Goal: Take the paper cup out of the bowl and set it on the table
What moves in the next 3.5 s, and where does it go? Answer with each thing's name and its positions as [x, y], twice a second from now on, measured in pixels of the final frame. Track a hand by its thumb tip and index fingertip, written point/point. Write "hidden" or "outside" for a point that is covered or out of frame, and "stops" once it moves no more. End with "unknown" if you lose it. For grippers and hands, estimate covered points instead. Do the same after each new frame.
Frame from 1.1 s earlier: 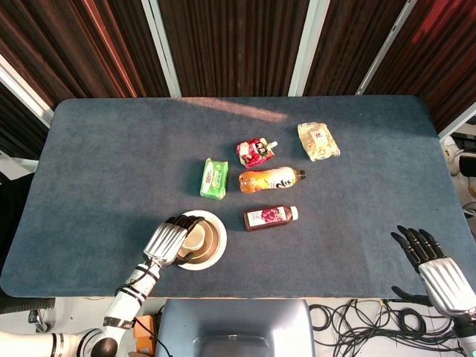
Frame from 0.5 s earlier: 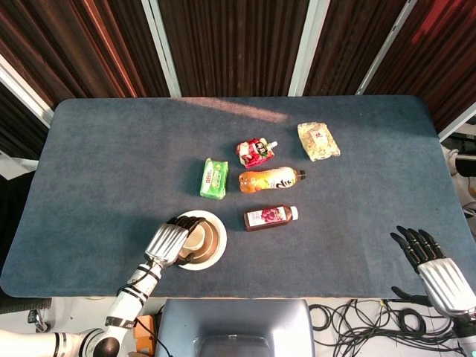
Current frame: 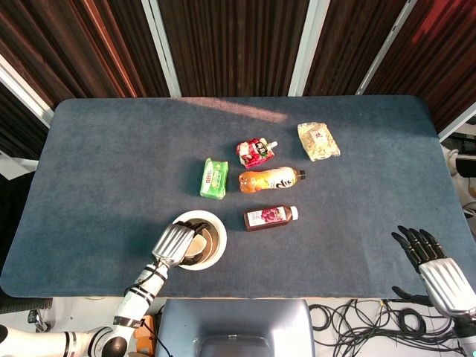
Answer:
white paper cup: [194, 244] [191, 243] [181, 240] [144, 232] [119, 228] [116, 229] [110, 231] [110, 231]
left hand: [202, 255]/[209, 226] [200, 252]/[206, 223] [190, 248]/[195, 218] [154, 237]/[158, 208] [130, 233]/[132, 206] [129, 237]/[133, 201] [123, 236]/[126, 193] [91, 261]/[94, 217]
right hand: [393, 287]/[392, 233] [391, 288]/[391, 234] [390, 289]/[388, 234] [389, 289]/[387, 234] [388, 289]/[386, 234] [388, 289]/[386, 235] [389, 290]/[386, 235] [397, 281]/[401, 227]

